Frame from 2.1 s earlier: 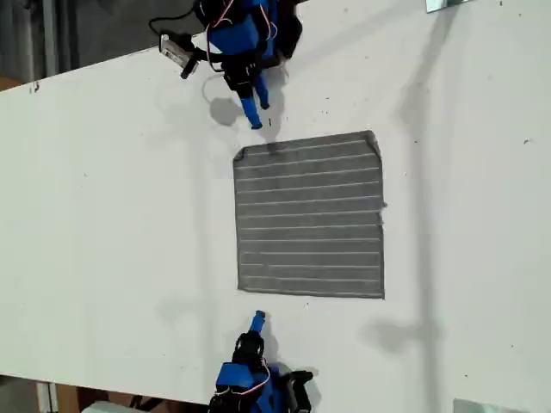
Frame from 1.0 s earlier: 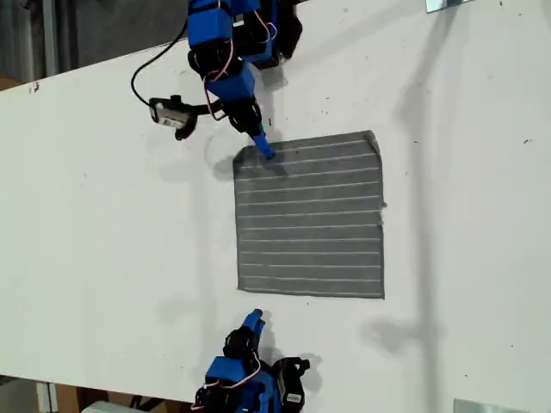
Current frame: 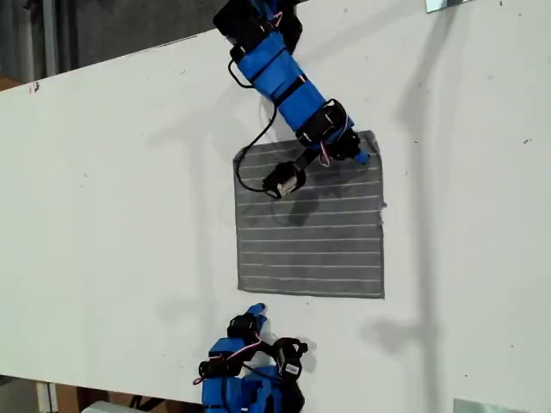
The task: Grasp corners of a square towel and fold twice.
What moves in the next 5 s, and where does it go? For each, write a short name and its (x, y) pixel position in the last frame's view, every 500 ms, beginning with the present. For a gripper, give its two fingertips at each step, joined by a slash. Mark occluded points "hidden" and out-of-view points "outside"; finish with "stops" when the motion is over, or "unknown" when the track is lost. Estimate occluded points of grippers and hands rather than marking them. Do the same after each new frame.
grey striped towel: (311, 217) (311, 217) (311, 215) (311, 215) (316, 217) (321, 219) (321, 219) (321, 219) (320, 220) (321, 220) (325, 222)
robot's left gripper: (262, 311)/(261, 305) (262, 311)/(261, 304) (262, 311)/(261, 304) (298, 291)/(301, 283) (352, 294)/(359, 279) (367, 298)/(378, 282) (385, 297)/(396, 281) (395, 289)/(406, 274) (397, 287)/(400, 282) (396, 287)/(397, 287) (394, 276)/(394, 276)
robot's right gripper: (345, 142)/(328, 125) (359, 137)/(341, 119) (370, 142)/(368, 140) (368, 143)/(368, 143) (368, 143)/(367, 143) (367, 144)/(366, 143) (367, 144)/(366, 143) (366, 145)/(366, 145) (367, 146)/(366, 145) (368, 148)/(368, 147) (370, 154)/(370, 153)

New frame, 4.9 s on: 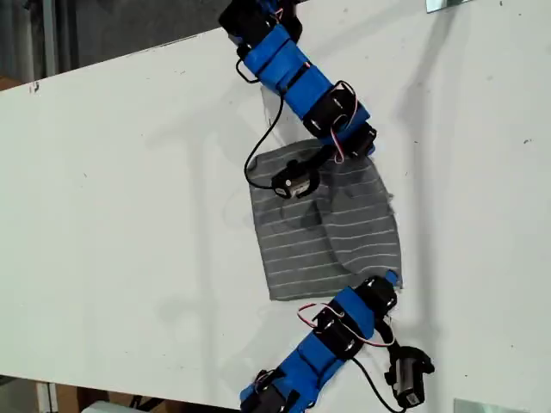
grey striped towel: (325, 220) (323, 227) (307, 224) (291, 223) (294, 223) (296, 224) (297, 224) (297, 224) (297, 224) (298, 221) (291, 200)
robot's left gripper: (394, 276)/(394, 276) (371, 281)/(371, 281) (307, 284)/(307, 284) (289, 298)/(289, 298) (288, 300)/(288, 300) (309, 297)/(309, 297) (325, 286)/(325, 286) (325, 286)/(325, 286) (318, 299)/(321, 287) (313, 306)/(315, 295) (305, 305)/(306, 292)
robot's right gripper: (368, 150)/(367, 149) (333, 166)/(333, 165) (279, 172)/(278, 172) (247, 175)/(247, 175) (268, 167)/(268, 167) (289, 160)/(289, 160) (302, 152)/(302, 151) (306, 148)/(300, 140) (293, 147)/(274, 122) (274, 140)/(259, 115) (275, 137)/(275, 136)

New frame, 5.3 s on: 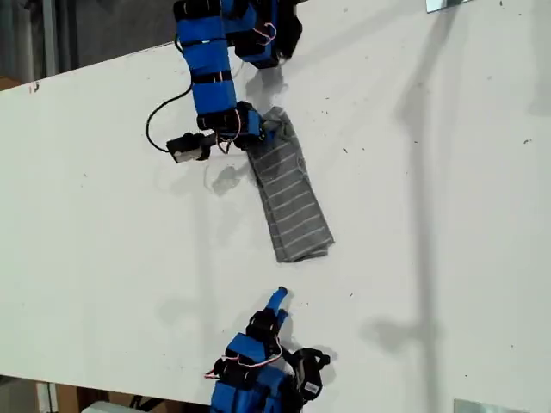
grey striped towel: (288, 189) (288, 201) (291, 218) (299, 238) (311, 240) (318, 235) stops
robot's left gripper: (286, 306)/(286, 292) (255, 307)/(254, 292) stops
robot's right gripper: (268, 130)/(268, 129) (263, 161)/(263, 160) (273, 203)/(273, 202) (296, 223)/(295, 223) (291, 237)/(281, 233) (292, 236)/(282, 231) (315, 188)/(300, 178) (357, 183)/(336, 176) (349, 201)/(328, 194) (366, 214)/(345, 212) (329, 229)/(314, 220)

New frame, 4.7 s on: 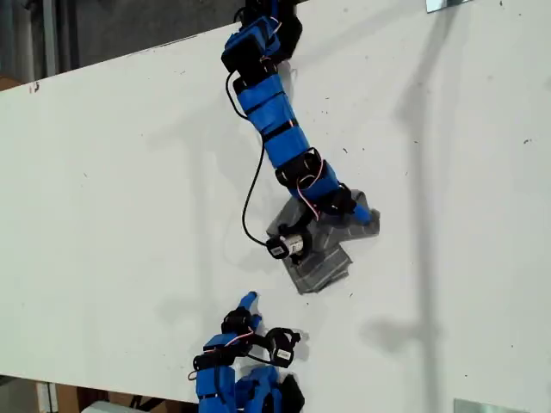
grey striped towel: (319, 234) (312, 231) (307, 225) (297, 212) (275, 197) (274, 194) (274, 194) (272, 196) (271, 197) (268, 201) (266, 207)
robot's right gripper: (351, 224)/(332, 220) (313, 224)/(300, 212) (309, 211)/(296, 198) (300, 194)/(288, 180) (281, 176)/(271, 162) (291, 162)/(279, 147) (305, 159)/(291, 143) (311, 162)/(306, 156) (309, 158)/(309, 158) (294, 172)/(293, 171) (287, 197)/(286, 197)

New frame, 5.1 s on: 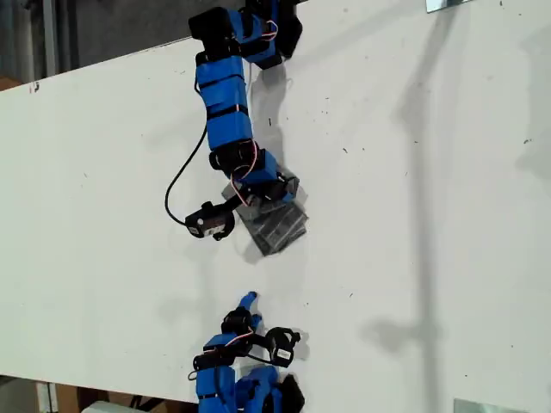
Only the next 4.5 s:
robot's left gripper: (256, 310)/(255, 295) (256, 310)/(255, 295) (256, 310)/(255, 295) (256, 310)/(255, 295) (256, 310)/(255, 295) (256, 310)/(255, 295) (256, 310)/(255, 295) (256, 310)/(254, 294) (257, 312)/(254, 297) (260, 318)/(254, 306)
robot's right gripper: (287, 201)/(286, 201) (282, 224)/(282, 224) (285, 238)/(285, 238) (282, 240)/(273, 233) (270, 233)/(258, 225) (263, 232)/(250, 223) (262, 202)/(253, 192) (240, 151)/(239, 140) (249, 124)/(251, 118) (263, 112)/(270, 100)

